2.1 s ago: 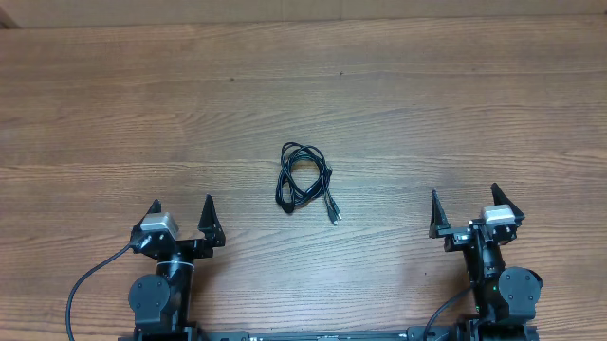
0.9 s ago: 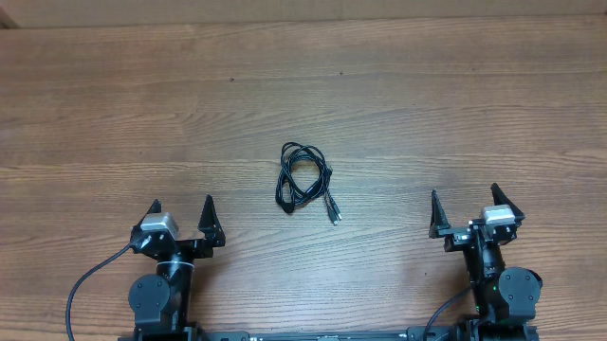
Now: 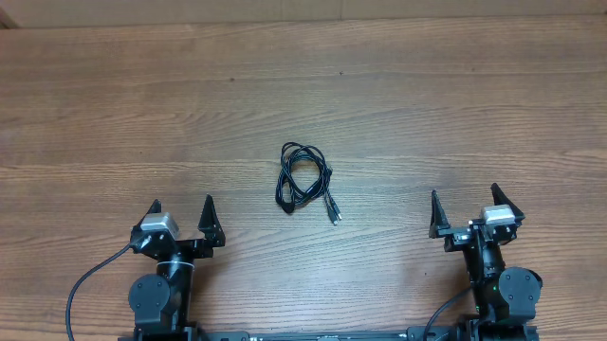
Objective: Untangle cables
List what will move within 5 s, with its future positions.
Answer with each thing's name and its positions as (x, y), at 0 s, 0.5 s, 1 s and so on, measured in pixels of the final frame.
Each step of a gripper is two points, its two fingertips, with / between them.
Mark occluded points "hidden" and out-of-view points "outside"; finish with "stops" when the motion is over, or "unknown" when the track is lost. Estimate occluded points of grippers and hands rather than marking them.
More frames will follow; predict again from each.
robot's left gripper: (162, 202)/(209, 197) (162, 202)/(209, 197) (168, 201)/(215, 199) (167, 215)/(217, 215) (166, 214)/(216, 210) (196, 201)/(241, 197) (256, 177)/(294, 181) (258, 171)/(301, 172) (270, 165)/(311, 167) (273, 163)/(302, 165) (278, 163)/(297, 164)

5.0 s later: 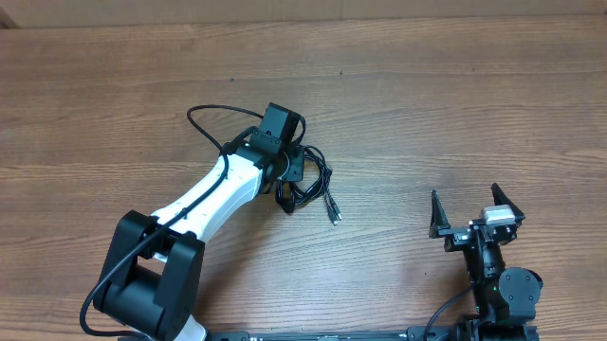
tangled black cable bundle: (305, 180) (304, 180) (307, 178) (310, 175) (314, 173) (321, 172) (331, 174) (343, 182) (349, 181) (351, 171) (347, 151)
robot's left gripper: (278, 163)/(297, 164) (288, 164)/(289, 164) (295, 132)/(296, 133) (281, 135)/(282, 135) (299, 150)/(300, 150) (308, 154)/(309, 154) (314, 153)/(315, 153) (328, 161)/(328, 161) (344, 161)/(344, 161) (354, 157)/(354, 157) (328, 125)/(328, 125)
robot's right gripper: (437, 193)/(491, 185) (437, 193)/(491, 185) (437, 193)/(491, 185) (437, 193)/(491, 185) (417, 201)/(458, 188) (393, 212)/(423, 176) (386, 215)/(397, 182) (370, 214)/(377, 183) (367, 203)/(373, 182) (370, 194)/(371, 190) (370, 194)/(371, 190)

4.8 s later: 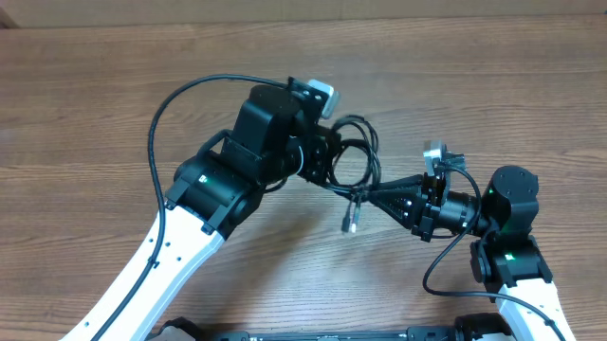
tangled black cable bundle: (351, 165) (341, 130) (349, 190) (372, 201) (385, 189) (381, 174) (364, 174) (361, 177) (360, 171) (358, 168) (357, 186)
robot's left gripper: (336, 138)/(336, 138) (326, 115)/(326, 115) (344, 173)/(344, 173) (370, 183)/(370, 183) (381, 172)/(381, 172) (361, 145)/(362, 145) (350, 146)/(350, 146) (353, 162)/(353, 163) (344, 148)/(344, 148) (327, 126)/(327, 126) (308, 123)/(308, 123)
robot's right gripper: (370, 194)/(371, 190) (369, 197)/(372, 187) (365, 209)/(374, 176) (372, 175)/(393, 166) (383, 172)/(411, 180) (379, 166)/(406, 173) (369, 170)/(393, 166) (375, 173)/(403, 174) (379, 172)/(410, 175) (382, 171)/(414, 176) (385, 169)/(417, 173)

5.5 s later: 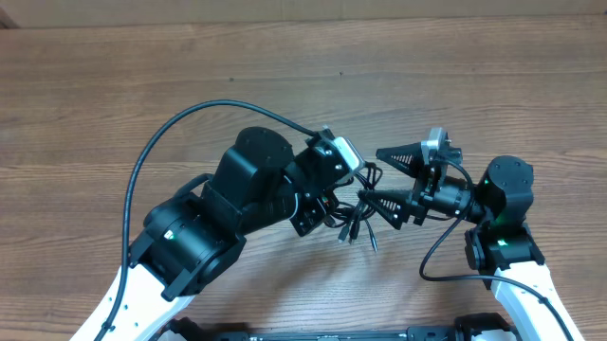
tangled black cable bundle: (356, 204) (360, 217) (380, 185) (391, 174) (393, 174) (394, 176) (394, 176) (394, 176) (394, 174) (394, 176) (381, 168)
robot's left gripper: (344, 175)/(345, 176) (357, 182)/(357, 183) (324, 171)/(357, 221) (320, 177)/(355, 223) (351, 182)/(378, 224) (368, 187)/(383, 211) (374, 194)/(379, 202) (376, 191)/(382, 200) (376, 191)/(382, 199) (379, 195)/(379, 195) (330, 167)/(330, 168)
robot's right gripper: (362, 191)/(377, 152) (368, 176)/(368, 176) (376, 157)/(376, 157) (405, 138)/(405, 138) stops

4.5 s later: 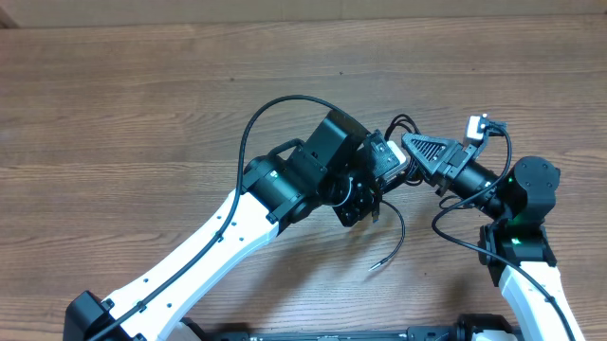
tangled black cable bundle: (394, 176) (381, 168) (360, 170) (331, 169) (293, 159) (270, 147) (297, 149) (330, 165) (338, 172) (329, 172) (355, 176)
robot's left gripper: (379, 195)/(379, 195) (330, 167)/(330, 168) (298, 163)/(298, 163) (245, 148)/(245, 148) (218, 138)/(218, 138) (252, 136)/(252, 136) (298, 127)/(298, 127) (334, 139)/(335, 139) (341, 144)/(342, 144) (268, 146)/(269, 146) (266, 162)/(267, 162)
robot's right gripper: (404, 138)/(404, 138) (403, 140)/(403, 140) (403, 147)/(403, 147) (395, 155)/(395, 155) (394, 156)/(395, 159) (391, 148)/(397, 161) (376, 149)/(382, 172) (369, 145)/(372, 162) (368, 156)/(368, 156) (358, 152)/(358, 152) (381, 134)/(381, 134)

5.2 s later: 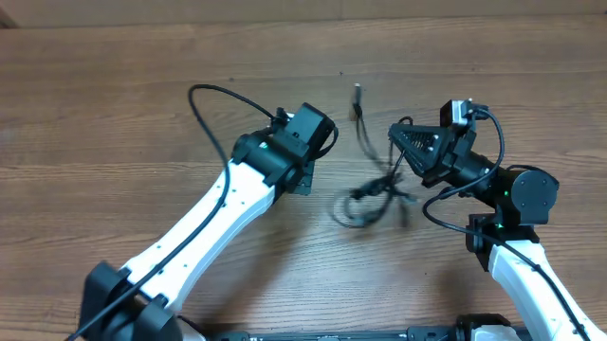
tangled black cable bundle: (375, 179) (379, 188) (390, 181) (393, 180) (389, 176) (375, 171) (344, 176) (334, 188) (340, 194) stops
robot's left gripper: (281, 173)/(282, 173) (323, 157)/(324, 157) (359, 150)/(394, 192) (382, 162)/(411, 205) (396, 171)/(396, 172) (382, 153)/(382, 154) (314, 115)/(315, 116) (274, 124)/(318, 153) (256, 164)/(305, 184) (242, 159)/(292, 169) (222, 153)/(271, 155)
robot's right gripper: (393, 128)/(393, 128) (399, 119)/(399, 119) (418, 100)/(418, 100) (421, 97)/(421, 97) (419, 99)/(419, 99) (415, 111)/(407, 125) (394, 136)/(396, 167) (388, 143)/(393, 171) (377, 165)/(388, 186) (337, 207)/(368, 203) (336, 196)/(367, 182)

